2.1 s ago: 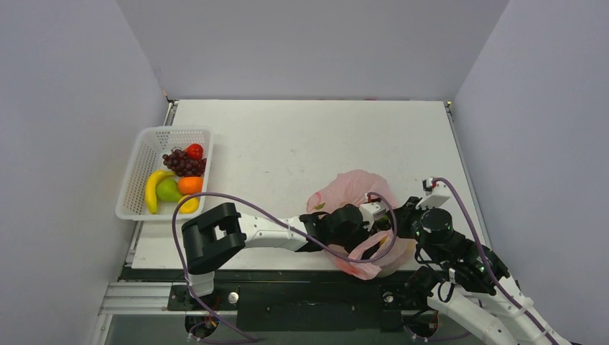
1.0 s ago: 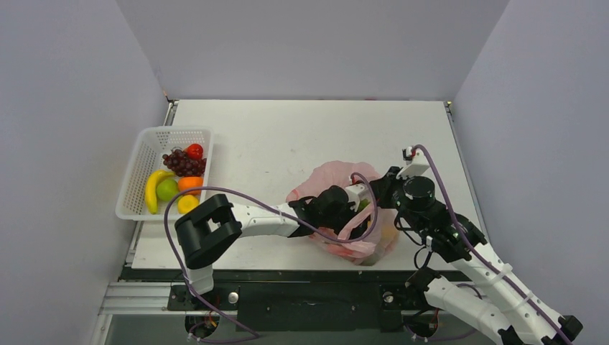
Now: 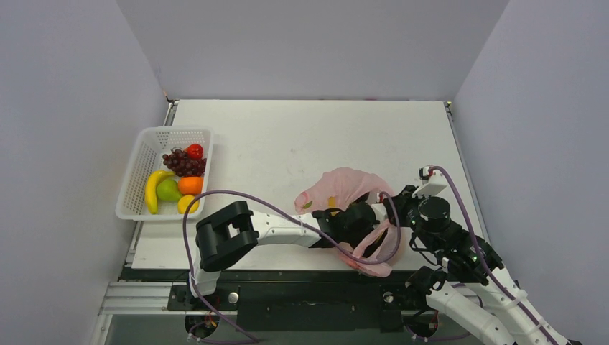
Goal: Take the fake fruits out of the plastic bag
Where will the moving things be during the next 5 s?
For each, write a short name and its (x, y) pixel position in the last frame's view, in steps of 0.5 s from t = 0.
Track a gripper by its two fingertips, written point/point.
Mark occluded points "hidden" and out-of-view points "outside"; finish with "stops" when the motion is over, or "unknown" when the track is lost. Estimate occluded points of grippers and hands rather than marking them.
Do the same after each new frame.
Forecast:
small green watermelon: hidden (336, 250) hidden hidden hidden hidden hidden (299, 197) (255, 188) hidden hidden
yellow mango: hidden hidden (363, 233) hidden hidden (379, 244) (376, 242) stops
green grape bunch: hidden hidden (368, 212) (357, 207) (351, 206) (354, 207) stops
robot's left gripper: (370, 247)/(382, 259) (348, 232)/(357, 241) (339, 219)/(352, 232) (336, 230)/(354, 247) (328, 240)/(347, 260) (327, 237)/(345, 255) (331, 209)/(352, 224) (309, 189)/(323, 208) (220, 185)/(249, 184) (169, 188)/(194, 176) (149, 172)/(167, 155)

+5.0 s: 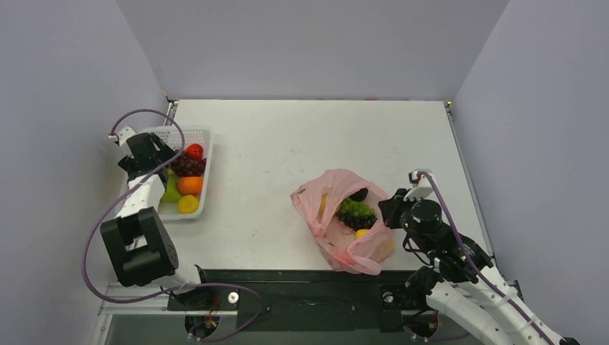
yellow mango: (373, 241) (373, 241) (373, 241) (371, 239) (369, 236) hidden hidden hidden (376, 231) (372, 224) (349, 219)
black grape bunch: (358, 220) (358, 220) (358, 220) (360, 221) (366, 223) (367, 224) (367, 225) (370, 226) (371, 226) hidden (374, 220)
green grape bunch: (356, 209) (356, 209) (356, 209) (356, 208) (361, 208) (364, 211) (366, 214) stops
robot's left gripper: (149, 171)/(167, 154) (141, 159)/(163, 139) (220, 156)/(240, 150) (309, 210)/(316, 218) (355, 216)/(362, 222) (358, 220)/(367, 226) (356, 230)/(373, 241) (360, 240)/(376, 251) (367, 242)/(375, 247) (357, 228)/(366, 235) (332, 221)/(342, 230)

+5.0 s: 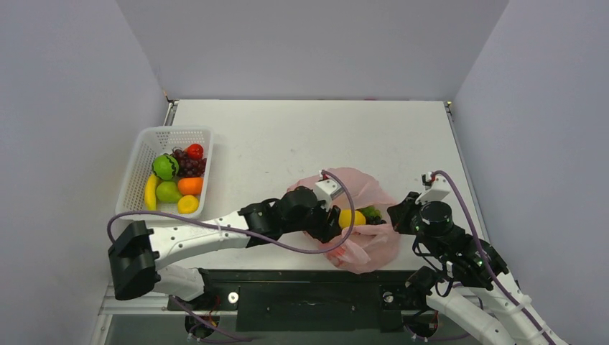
pink plastic bag: (351, 219) (354, 220) (352, 220) (352, 220) (352, 220) (352, 220) (352, 220) (357, 223) stops
small green watermelon: (166, 167) (166, 167) (166, 167) hidden hidden hidden (151, 161) stops
yellow mango: (348, 219) (322, 219) (223, 171) (180, 159) (184, 158) (197, 155) stops
robot's left gripper: (331, 221)/(341, 230) (314, 218)/(322, 231) (208, 175)/(224, 172) (165, 186)/(179, 179) (181, 166)/(189, 157) (186, 167)/(198, 150) (206, 169)/(225, 156) (281, 203)/(301, 209) (344, 208)/(364, 224) (318, 190)/(343, 204) (351, 220)/(368, 229)
robot's right gripper: (388, 209)/(390, 209) (386, 207)/(387, 207) (385, 206)/(386, 206) (385, 205)/(386, 205) (385, 204)/(387, 204) (385, 204)/(387, 204) (385, 204)/(387, 204) (383, 207)/(384, 207) (381, 213)/(383, 213) (385, 211)/(386, 211) (383, 224)/(384, 224)

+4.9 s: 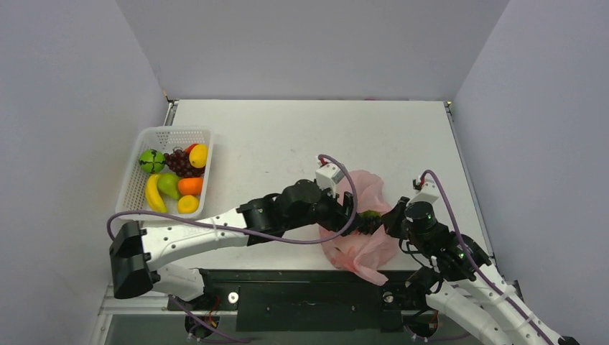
pink plastic bag: (360, 226) (356, 228) (356, 228) (355, 224) (353, 216) stops
black grape bunch: (367, 226) (366, 227) (369, 226) hidden hidden (366, 219) (360, 220) (354, 219) (346, 217) (264, 173) hidden
robot's left gripper: (345, 210)/(363, 221) (354, 230)/(368, 237) (351, 219)/(368, 227) (346, 212)/(367, 221) (355, 215)/(362, 219) (359, 219)/(361, 219) (360, 215)/(362, 215) (356, 220)/(358, 221) (341, 212)/(342, 213) (261, 173)/(263, 174) (176, 185)/(178, 185)
robot's right gripper: (383, 217)/(384, 217) (384, 227)/(385, 228) (378, 226)/(379, 226) (378, 225)/(379, 225) (379, 224)/(380, 224) (382, 221)/(383, 222) (380, 233)/(382, 233) (387, 222)/(388, 223) (381, 220)/(382, 221) (381, 216)/(383, 216) (380, 215)/(381, 216)

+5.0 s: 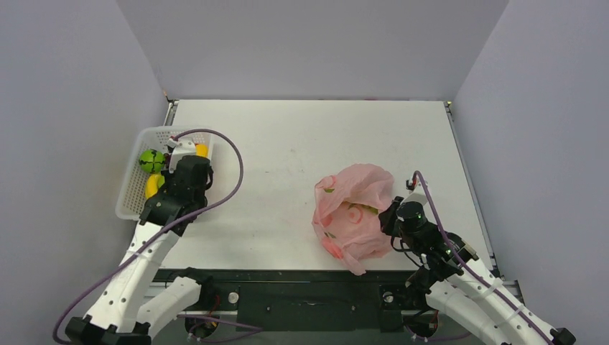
pink plastic bag: (354, 215) (354, 215) (354, 216) (352, 214) (339, 213) (325, 220) (337, 225) (339, 222) (339, 220) (340, 215) (340, 209)
yellow pear: hidden hidden (349, 202) (347, 200) (335, 200) (318, 210) hidden hidden hidden (335, 210) hidden
green grape bunch: (364, 208) (364, 208) (365, 208) (362, 206) (346, 206) (325, 214) hidden (357, 220) (356, 217) (355, 214) (356, 209)
robot's left gripper: (174, 187)/(176, 186) (167, 191)/(169, 190) (157, 199)/(174, 191) (180, 188)/(205, 176) (264, 195)/(278, 197) (309, 213)/(325, 221) (340, 220)/(353, 228) (338, 222)/(350, 228) (330, 204)/(349, 214) (325, 181)/(347, 190) (325, 187)/(343, 195)
robot's right gripper: (380, 215)/(381, 216) (380, 215)/(382, 215) (380, 216)/(381, 216) (375, 203)/(376, 203) (335, 211)/(336, 211) (343, 232)/(344, 231) (365, 235)/(367, 235) (372, 226)/(374, 226) stops

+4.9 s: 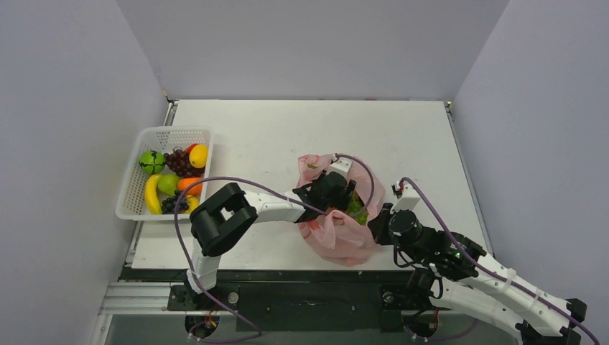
pink plastic bag: (340, 210) (339, 209) (339, 210) (336, 212) (334, 212) (334, 211) (334, 211) (334, 211) (334, 209) (332, 204) (315, 201)
yellow pear: hidden hidden hidden (301, 192) (221, 173) hidden (155, 183) (156, 186) stops
green grape bunch: (356, 210) (355, 208) (353, 209) (351, 211) (351, 211) (351, 210) (352, 210) (352, 210) (352, 207) (350, 202) (327, 209)
robot's left gripper: (324, 187)/(345, 196) (326, 192)/(344, 200) (332, 204)/(348, 214) (296, 184)/(309, 196) (207, 176)/(233, 175) (164, 193)/(189, 182) (132, 198)/(150, 182) (127, 207)/(147, 183) (150, 193)/(172, 171) (249, 181)/(265, 179) (289, 194)/(298, 202)
robot's right gripper: (369, 223)/(370, 223) (368, 223)/(369, 223) (366, 220)/(368, 220) (368, 218)/(369, 218) (368, 218)/(370, 218) (368, 218)/(370, 217) (369, 217)/(371, 217) (369, 216)/(371, 216) (370, 216)/(371, 216) (363, 197)/(365, 197) (330, 202)/(332, 201)

